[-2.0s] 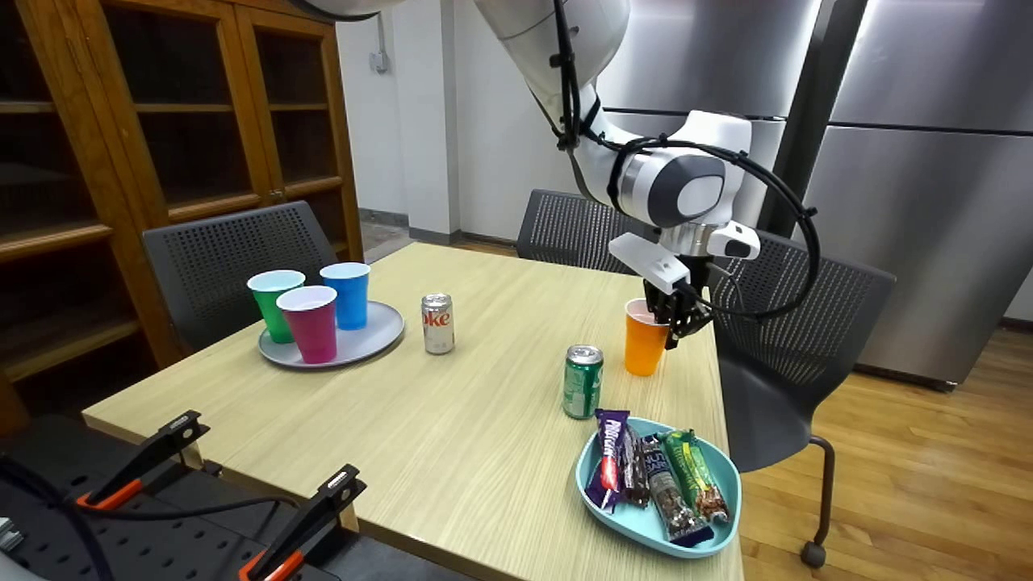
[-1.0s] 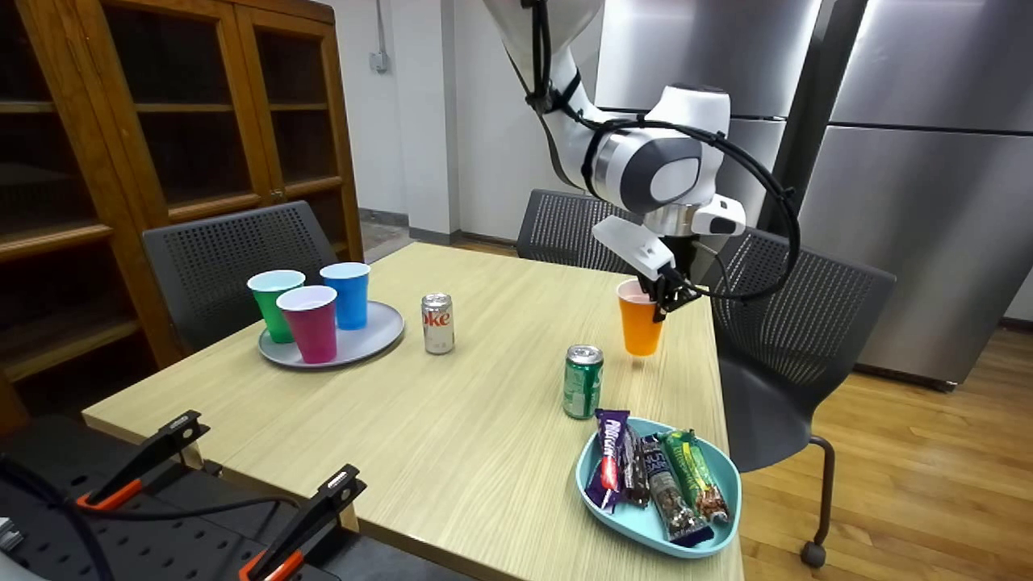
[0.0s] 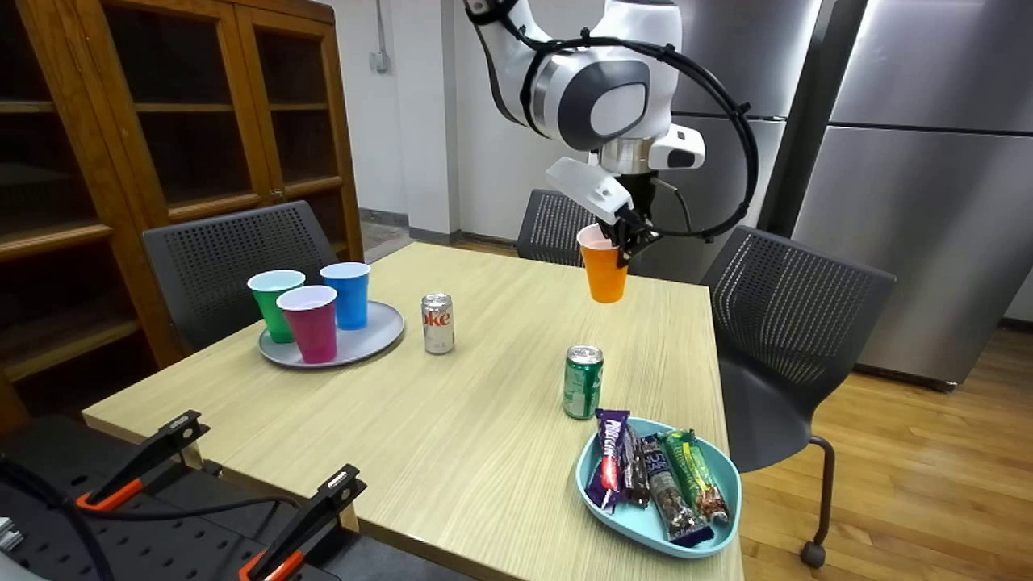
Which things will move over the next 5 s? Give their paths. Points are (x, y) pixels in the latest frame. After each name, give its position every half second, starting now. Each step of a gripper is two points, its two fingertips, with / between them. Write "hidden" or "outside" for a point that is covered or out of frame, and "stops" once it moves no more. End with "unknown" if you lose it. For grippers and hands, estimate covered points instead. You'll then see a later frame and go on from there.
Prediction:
orange plastic cup: (604, 261) (570, 251) (531, 239) (492, 236) (452, 233) (426, 235) (408, 244) (398, 255) (390, 267) (385, 278) (385, 289)
gripper: (623, 268)/(622, 268) (591, 257)/(590, 256) (551, 245)/(549, 244) (504, 239)/(503, 239) (472, 235)/(470, 235) (446, 237)/(445, 237) (428, 244)/(427, 243) (414, 259)/(413, 259) (406, 267)/(405, 267) (405, 280)/(403, 279) (404, 291)/(403, 290)

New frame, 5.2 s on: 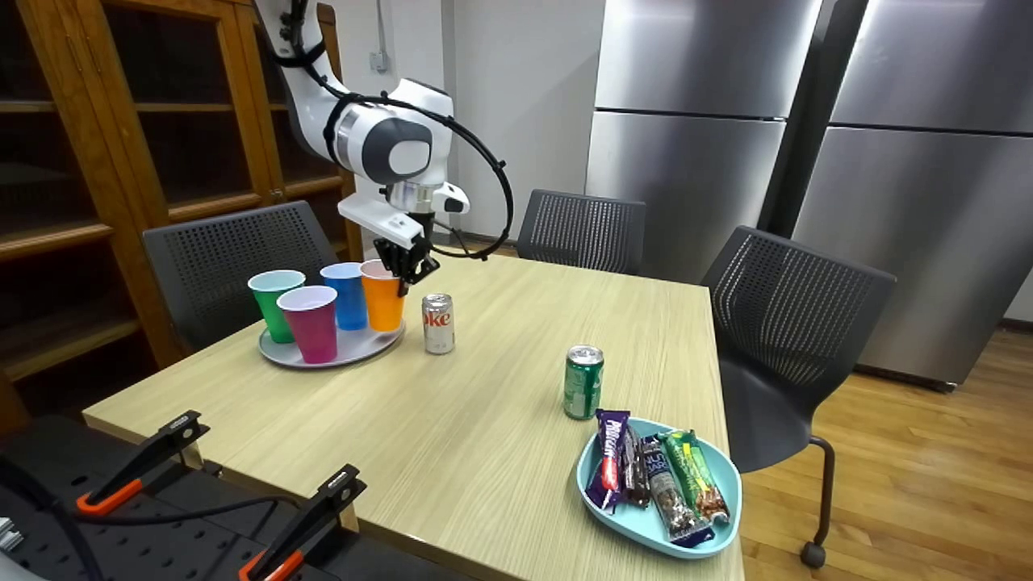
orange plastic cup: (384, 294) (377, 301) (374, 306) stops
gripper: (403, 296)/(402, 296) (396, 301)/(395, 301) (393, 306)/(392, 306) (394, 311)/(385, 307) (400, 305)/(368, 291) (417, 281)/(373, 268) (447, 258)/(398, 251) stops

